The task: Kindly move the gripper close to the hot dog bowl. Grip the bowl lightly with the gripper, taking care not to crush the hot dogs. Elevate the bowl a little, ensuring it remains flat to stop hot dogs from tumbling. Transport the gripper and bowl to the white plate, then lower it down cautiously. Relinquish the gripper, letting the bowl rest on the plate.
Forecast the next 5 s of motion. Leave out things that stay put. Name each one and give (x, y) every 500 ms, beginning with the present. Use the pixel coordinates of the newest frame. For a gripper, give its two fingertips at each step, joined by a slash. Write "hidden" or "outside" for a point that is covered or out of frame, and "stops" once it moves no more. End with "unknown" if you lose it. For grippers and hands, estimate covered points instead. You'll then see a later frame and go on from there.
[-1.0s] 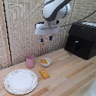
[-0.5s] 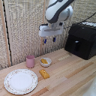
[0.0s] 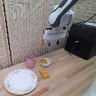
small white bowl: (46, 62) (46, 62) (46, 62) (46, 62) (47, 61) (47, 58) (47, 55) (43, 49) (36, 50) (27, 58) (21, 69)
toy hot dog: (44, 61) (44, 61) (44, 61) (45, 61) (46, 61) (46, 58) (45, 54) (42, 48) (35, 50) (25, 57) (20, 69)
gripper: (58, 44)/(50, 45) (57, 51)/(50, 52) (57, 57)/(50, 59) (57, 62)/(50, 63) (55, 62)/(52, 63) (52, 60)/(52, 60) (52, 54)/(51, 54) (50, 47)/(50, 47) (41, 48)/(41, 48) (32, 56)/(32, 56) (27, 67)/(27, 67)

